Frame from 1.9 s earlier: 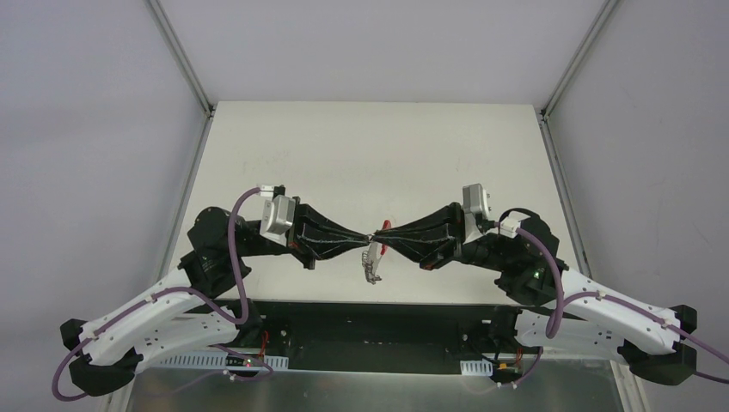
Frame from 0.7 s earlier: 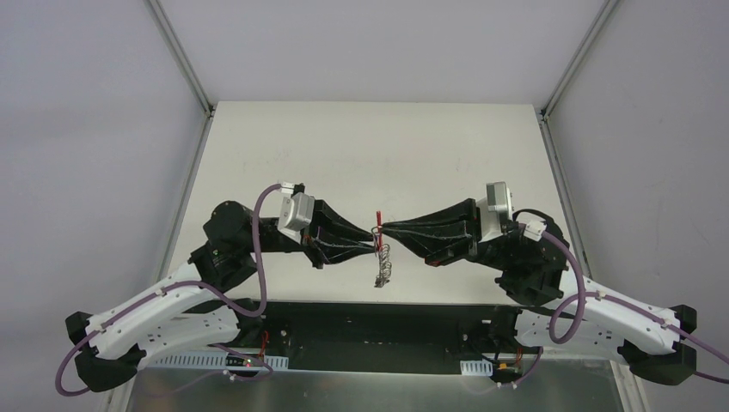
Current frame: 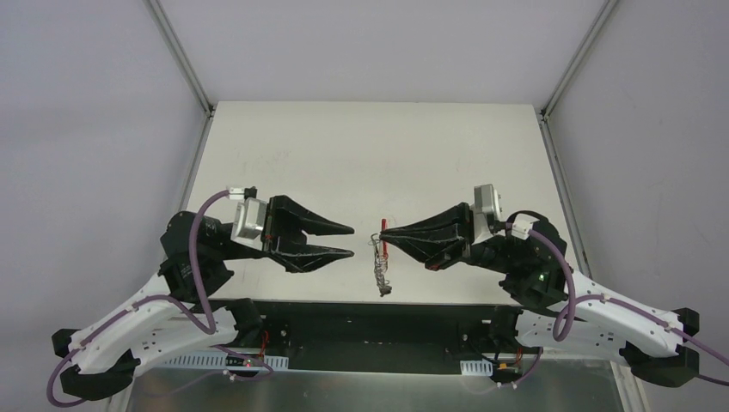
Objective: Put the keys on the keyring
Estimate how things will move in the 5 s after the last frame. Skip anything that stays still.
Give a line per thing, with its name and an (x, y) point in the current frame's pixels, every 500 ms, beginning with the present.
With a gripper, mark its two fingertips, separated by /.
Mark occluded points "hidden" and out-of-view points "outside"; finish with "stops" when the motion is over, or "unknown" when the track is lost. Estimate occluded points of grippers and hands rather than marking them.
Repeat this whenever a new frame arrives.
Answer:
metal keyring holder with red handle and tagged keys: (380, 257) (379, 261) (374, 257) (373, 259) (371, 259) (372, 259) (375, 253) (372, 253) (367, 275) (367, 289) (367, 295)
robot's left gripper: (355, 230)/(354, 249) (370, 226)/(369, 245) (372, 229)/(371, 245) (372, 232)/(371, 243) (371, 232)/(370, 244) (371, 236)/(371, 242) (374, 235)/(374, 236) (371, 241)/(371, 242) (367, 263)/(367, 264) (369, 278)/(369, 279) (369, 281)/(369, 282)
robot's right gripper: (382, 233)/(382, 233) (381, 236)/(381, 236) (377, 235)/(377, 235) (374, 236)/(374, 236) (373, 236)/(373, 235) (373, 236)/(373, 236) (375, 233)/(376, 232) (380, 243)/(383, 226) (381, 276)/(382, 260) (378, 281)/(378, 269) (372, 280)/(373, 271)

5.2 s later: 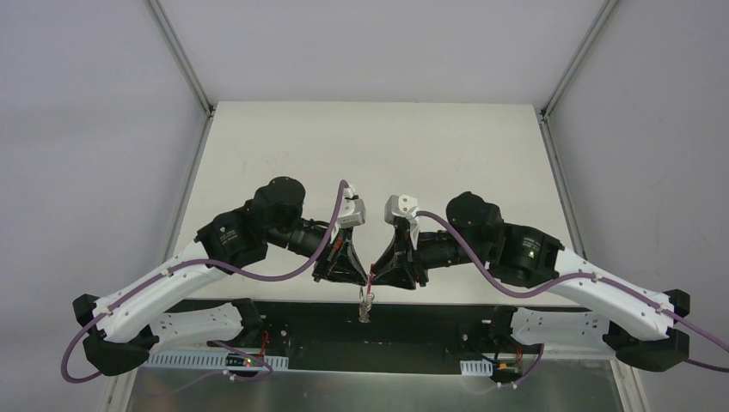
metal keyring holder with red handle and tagged keys: (367, 295) (366, 295) (367, 296) (371, 278) (370, 267) (373, 266) (377, 265) (376, 264) (373, 261) (368, 249) (362, 234)
robot's left gripper: (369, 281)/(369, 282) (369, 280)/(369, 281) (367, 279)/(366, 281) (350, 254)/(349, 270) (357, 234)/(357, 252) (368, 230)/(368, 249) (367, 232)/(366, 251) (366, 233)/(366, 252) (369, 233)/(369, 252) (366, 232)/(366, 252) (360, 219)/(364, 240)
robot's right gripper: (371, 280)/(371, 271) (367, 277)/(367, 272) (366, 274)/(366, 274) (372, 258)/(372, 258) (373, 247)/(373, 247) (379, 245)/(379, 245) (380, 243)/(380, 242) (378, 243)/(378, 243) (375, 239)/(375, 239) (370, 224)/(370, 224) (363, 212)/(363, 212)

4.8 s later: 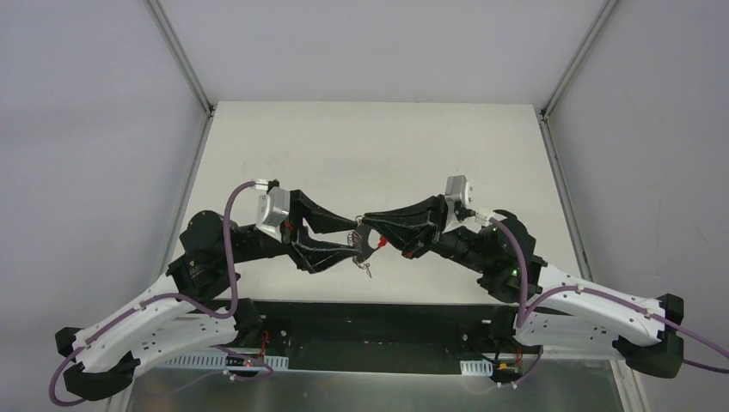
metal keyring holder with red handle and tagged keys: (366, 240) (361, 230) (364, 229) (365, 230) (368, 236) (369, 253) (364, 260) (363, 264) (368, 252) (374, 214) (399, 192)
robot's left gripper: (360, 225)/(362, 247) (361, 219)/(367, 238) (364, 227)/(364, 229) (362, 229)/(362, 231) (362, 241)/(363, 243) (362, 256)/(362, 258) (358, 262)/(358, 264) (357, 265)/(357, 267) (332, 227)/(338, 257) (314, 207)/(337, 230) (322, 211)/(350, 229)
robot's right gripper: (364, 215)/(364, 215) (364, 209)/(364, 209) (365, 203)/(365, 203) (367, 207)/(373, 197) (403, 222)/(416, 202) (390, 265)/(396, 240) (382, 282)/(382, 257) (370, 272)/(370, 270) (375, 258)/(375, 257) (384, 212)/(384, 211) (406, 196)/(407, 196)

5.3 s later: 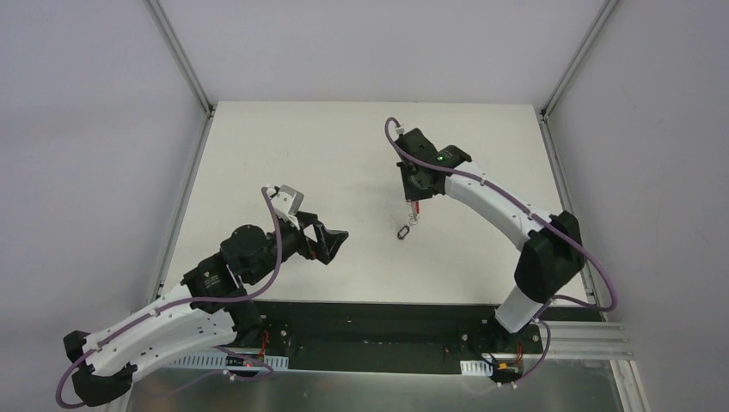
metal keyring holder with red handle and tagged keys: (412, 200) (409, 201) (406, 213) (398, 211) (398, 210) (398, 209) (378, 207) (372, 206) stops
robot's left gripper: (318, 214)/(347, 231) (317, 215)/(347, 232) (317, 216)/(347, 232) (320, 216)/(350, 232) (328, 219)/(358, 234) (329, 220)/(359, 235) (329, 220)/(360, 235) (328, 219)/(359, 234) (327, 205)/(360, 220) (318, 179)/(355, 194) (301, 170)/(341, 183)
robot's right gripper: (414, 197)/(415, 197) (411, 198)/(412, 197) (400, 205)/(407, 202) (392, 182)/(412, 180) (412, 200)/(428, 203) (410, 204)/(423, 208) (381, 205)/(394, 209) (390, 188)/(410, 193) (398, 174)/(430, 179) (399, 171)/(435, 172) (404, 174)/(441, 174)

